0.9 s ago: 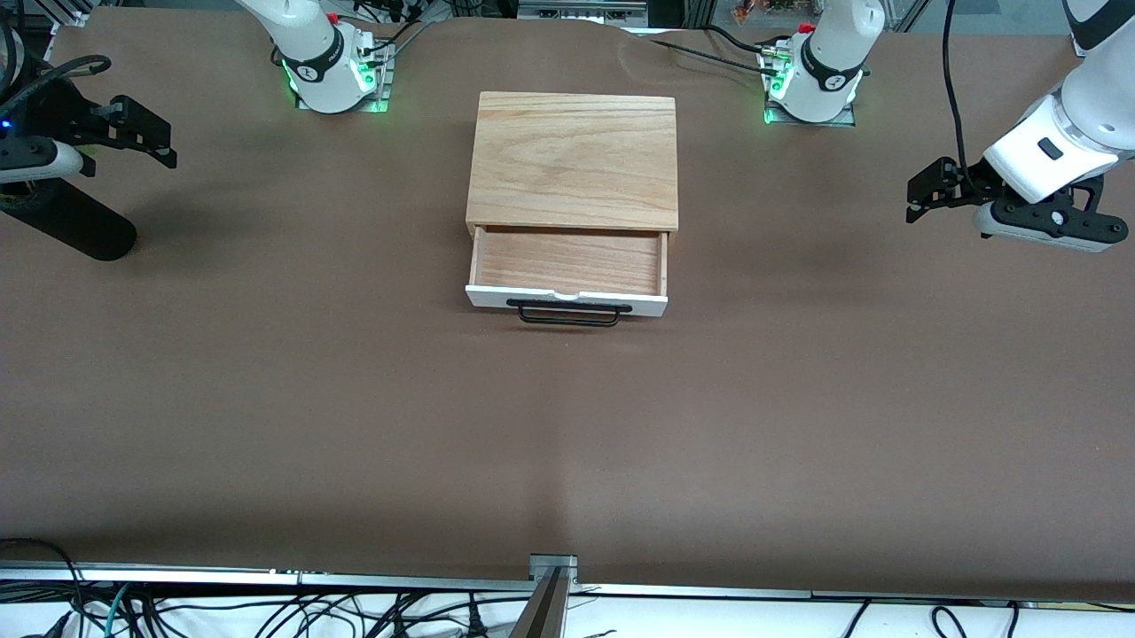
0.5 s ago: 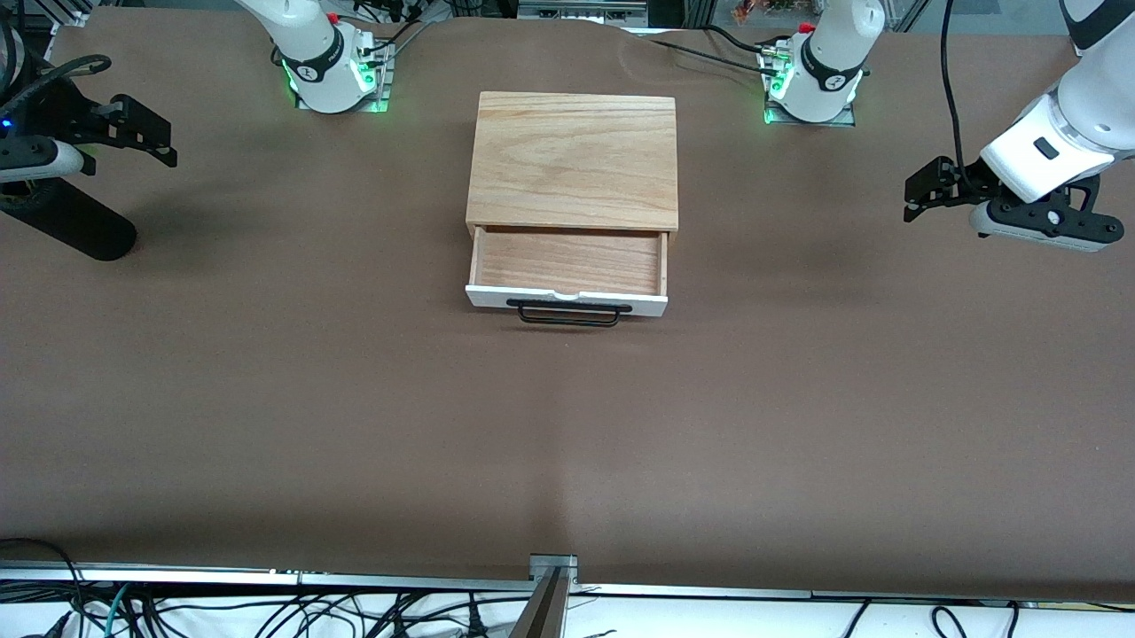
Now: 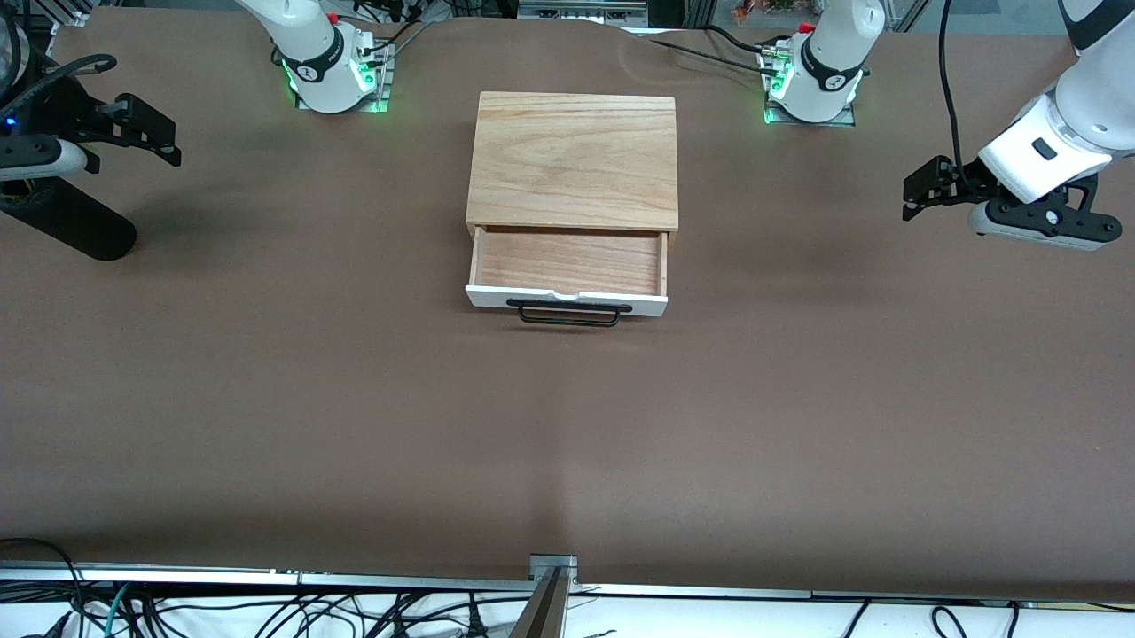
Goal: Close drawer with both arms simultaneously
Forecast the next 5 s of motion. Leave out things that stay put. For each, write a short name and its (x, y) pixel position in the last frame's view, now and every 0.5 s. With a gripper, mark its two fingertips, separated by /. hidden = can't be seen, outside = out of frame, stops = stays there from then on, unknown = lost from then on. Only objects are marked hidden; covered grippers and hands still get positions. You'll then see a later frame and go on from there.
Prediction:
robot's left gripper: (905, 215)/(973, 228) (905, 214)/(973, 227) (905, 214)/(973, 227) (902, 214)/(970, 227) (902, 214)/(970, 227) (902, 214)/(970, 227) (899, 216)/(966, 229) (793, 253)/(847, 272) (659, 305)/(701, 323) (603, 313)/(643, 328) (596, 313)/(636, 328)
robot's right gripper: (100, 167)/(175, 160) (102, 166)/(176, 159) (111, 164)/(183, 156) (111, 163)/(183, 156) (111, 162)/(183, 155) (112, 162)/(184, 154) (166, 191)/(228, 179) (311, 292)/(357, 279) (428, 332)/(470, 322) (466, 330)/(506, 321) (479, 318)/(518, 310)

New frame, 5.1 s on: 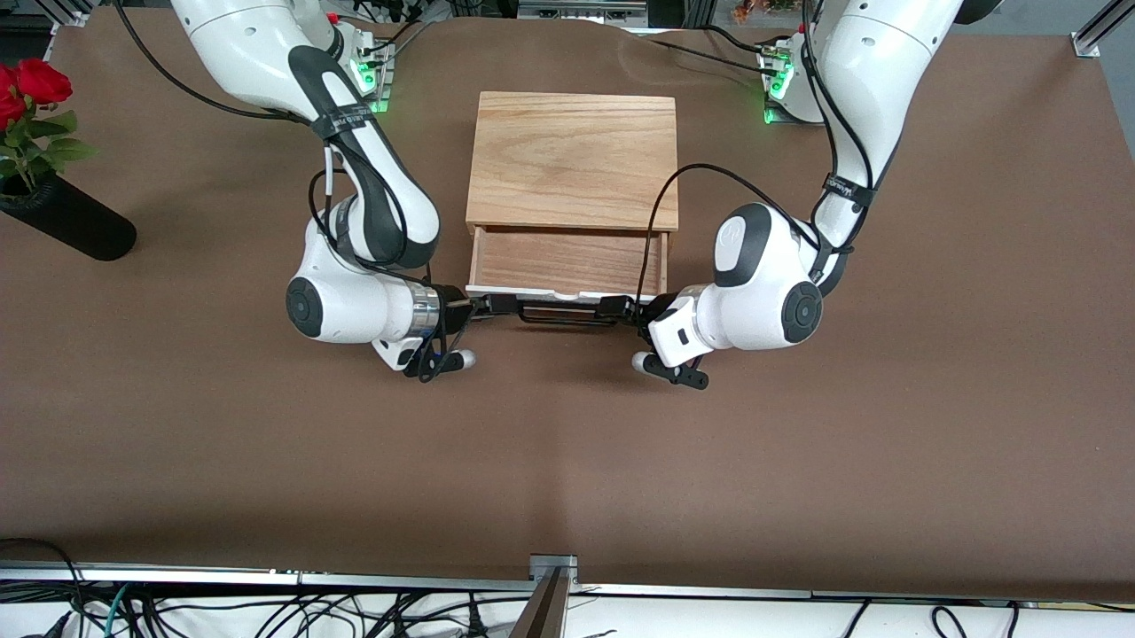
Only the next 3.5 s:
drawer with black handle: (569, 246) (569, 235) (571, 207) (573, 189) stops
robot's left gripper: (595, 312)/(635, 328) (589, 295)/(628, 312) (596, 261)/(634, 278) (602, 235)/(639, 253) (602, 234)/(640, 253) (654, 274)/(697, 298) (807, 290)/(866, 316) (902, 256)/(972, 273)
robot's right gripper: (480, 316)/(519, 308) (483, 302)/(523, 294) (488, 274)/(527, 265) (490, 251)/(529, 240) (488, 251)/(527, 240) (371, 278)/(415, 268) (207, 238)/(273, 225) (115, 214)/(191, 206)

